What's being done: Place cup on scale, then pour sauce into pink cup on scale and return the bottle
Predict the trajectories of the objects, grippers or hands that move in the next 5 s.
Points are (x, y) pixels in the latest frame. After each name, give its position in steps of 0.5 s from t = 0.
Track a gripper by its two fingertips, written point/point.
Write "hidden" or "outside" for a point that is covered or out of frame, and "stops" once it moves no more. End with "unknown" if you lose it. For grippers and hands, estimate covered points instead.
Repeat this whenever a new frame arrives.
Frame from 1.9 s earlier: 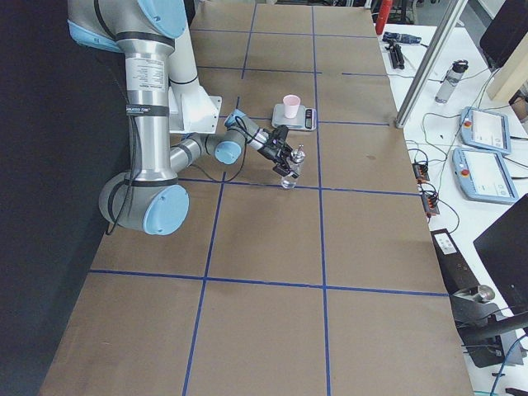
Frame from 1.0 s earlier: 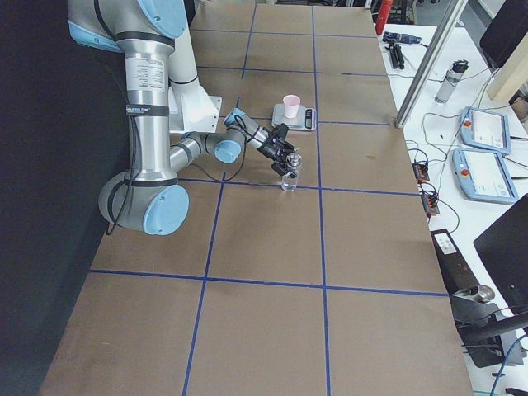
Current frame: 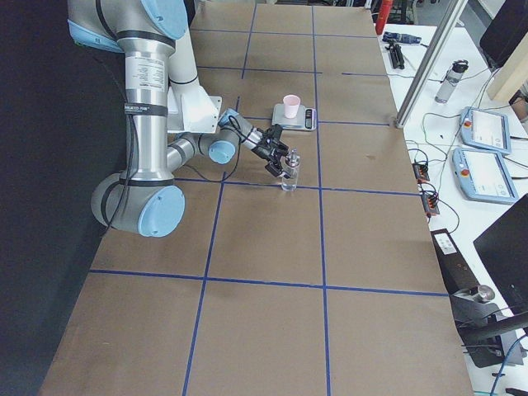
robot's left gripper: outside/(313, 1) outside/(313, 1) outside/(312, 1) outside/(312, 1) outside/(312, 1) outside outside outside outside outside outside
robot's right gripper: (294, 162)/(290, 177) (288, 163)/(284, 178) (277, 160)/(274, 176) (270, 151)/(266, 167) (268, 144)/(263, 159) (275, 149)/(272, 164) (292, 162)/(293, 176) (309, 190)/(316, 208) (301, 217)/(307, 242) (295, 223)/(301, 249) (293, 229)/(298, 255)

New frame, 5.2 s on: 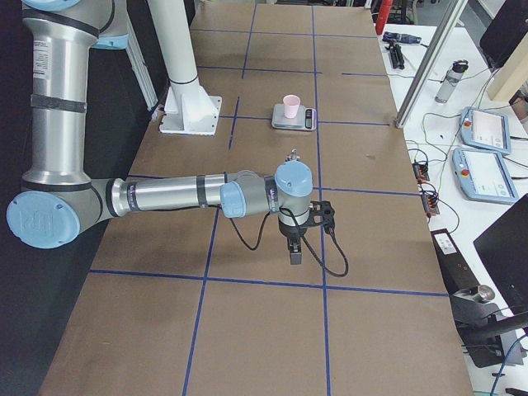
robot's right gripper: (291, 234)/(295, 261) (286, 243)/(286, 271) (289, 245)/(288, 273) (287, 243)/(285, 272) stops

